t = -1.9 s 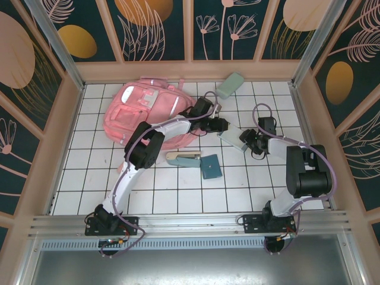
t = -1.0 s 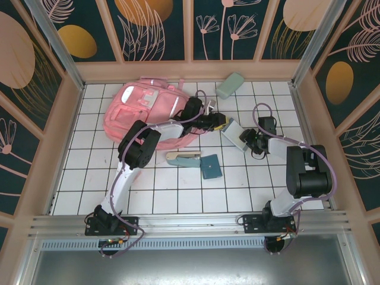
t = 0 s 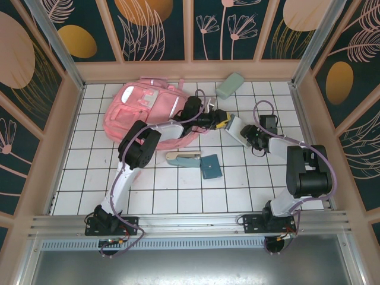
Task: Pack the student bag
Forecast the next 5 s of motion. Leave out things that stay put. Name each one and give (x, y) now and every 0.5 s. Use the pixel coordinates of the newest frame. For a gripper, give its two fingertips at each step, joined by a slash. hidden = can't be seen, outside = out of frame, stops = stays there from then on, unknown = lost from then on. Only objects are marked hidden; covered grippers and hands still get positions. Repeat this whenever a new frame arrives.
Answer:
white notebook with gray edges: (240, 131) (240, 134) (240, 138) (240, 138) (239, 138) (236, 137) (240, 132) (236, 136) (232, 121) (232, 121) (233, 124)
robot's left gripper: (227, 122)/(230, 119) (229, 134)/(234, 132) (228, 136)/(234, 136) (222, 132)/(229, 131) (219, 136)/(226, 135) (220, 135)/(226, 132) (232, 130)/(235, 126) (227, 135)/(228, 135) (225, 121)/(226, 120) (222, 122)/(225, 120) (194, 103)/(203, 103)
robot's right gripper: (243, 132)/(251, 139) (241, 131)/(248, 138) (249, 132)/(258, 139) (251, 135)/(258, 141) (252, 136)/(257, 140) (247, 134)/(251, 139) (243, 131)/(247, 135) (242, 129)/(249, 136) (244, 121)/(249, 129) (243, 121)/(243, 121) (244, 123)/(244, 124)

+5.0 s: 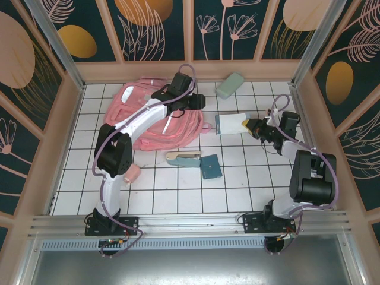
white notebook with gray edges: (233, 124) (231, 125) (225, 124) (206, 119) (186, 113) hidden hidden hidden hidden hidden hidden
robot's left gripper: (193, 103)/(202, 102) (176, 111)/(187, 114) (180, 116)/(180, 116) (174, 96)/(174, 96) (162, 83)/(162, 83) (165, 84)/(165, 83) (161, 82)/(161, 82) (159, 82)/(159, 81) (160, 85)/(160, 85) stops
robot's right gripper: (244, 123)/(244, 124) (241, 124)/(242, 125) (238, 123)/(238, 125) (223, 122)/(223, 123) (197, 112)/(198, 113) (165, 99)/(166, 101) (159, 101)/(166, 107) (170, 100)/(178, 107) (201, 102)/(211, 108) (219, 88)/(234, 98) (220, 83)/(234, 94)

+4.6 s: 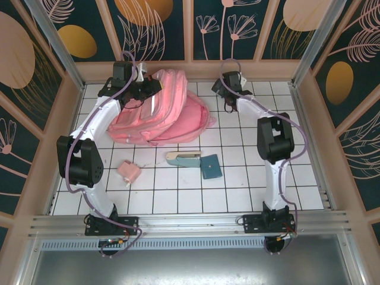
pale green case: hidden hidden (230, 85) (232, 89) hidden hidden hidden (178, 114) (178, 114) hidden hidden
robot's right gripper: (219, 86)/(234, 97) (220, 82)/(234, 93) (221, 86)/(233, 96) (226, 93)/(235, 97) (221, 97)/(231, 101) (179, 108)/(189, 111) (168, 112)/(186, 117) (185, 124)/(199, 125) (192, 149)/(201, 144) (188, 155)/(198, 149) (189, 155)/(192, 153)

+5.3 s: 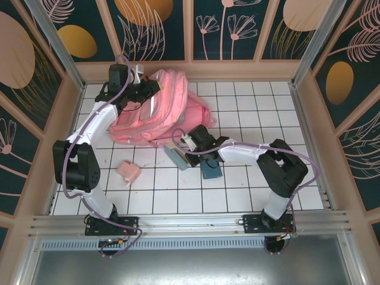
light blue and cream stapler: (178, 156) (188, 138) (198, 112) (190, 118) (190, 113) (190, 111) (189, 114) (187, 116) stops
dark teal wallet: (211, 166) (211, 166) (211, 166) (211, 166) (211, 166) (211, 166) (211, 166) (211, 166) (211, 166) (207, 157) (196, 133)
robot's right gripper: (189, 157)/(190, 156) (199, 143)/(200, 143) (205, 118)/(206, 118) (197, 126)/(197, 126) (200, 118)/(200, 118) (195, 116)/(196, 116) (192, 122)/(205, 122) (209, 150)/(221, 150) (213, 165)/(219, 167) (214, 156)/(214, 156) (202, 116)/(202, 116)

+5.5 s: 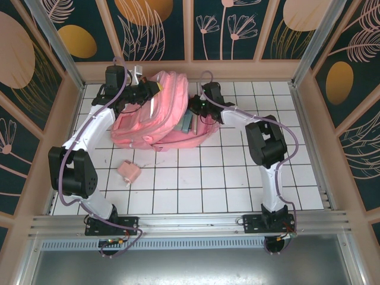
pink pencil sharpener: (129, 172) (129, 172) (129, 172) (129, 172) (129, 172) (135, 169) (165, 153) (179, 136) (173, 129) (170, 131) (172, 134)
robot's right gripper: (187, 105)/(187, 106) (187, 108)/(196, 112) (171, 145)/(185, 142) (132, 166)/(147, 154) (120, 176)/(135, 161) (126, 173)/(137, 163) (156, 155)/(169, 148) (183, 130)/(197, 126) (165, 123)/(178, 118) (160, 126)/(178, 122) (179, 124)/(199, 122)

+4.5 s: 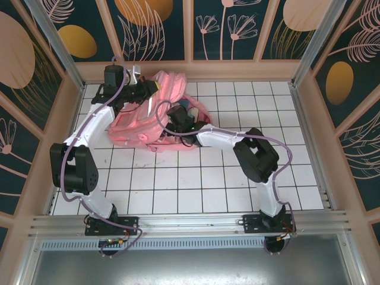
robot's left gripper: (159, 87)/(159, 87) (160, 90)/(160, 90) (153, 96)/(160, 91) (127, 135)/(134, 129) (135, 155)/(140, 146) (140, 150)/(142, 145) (140, 141)/(140, 141) stops
robot's right gripper: (160, 126)/(179, 122) (179, 124)/(199, 122) (196, 124)/(216, 126) (182, 134)/(201, 134) (172, 139)/(190, 137) (168, 143)/(186, 140) (162, 151)/(175, 147) (153, 162)/(159, 158) (149, 154)/(156, 152) stops

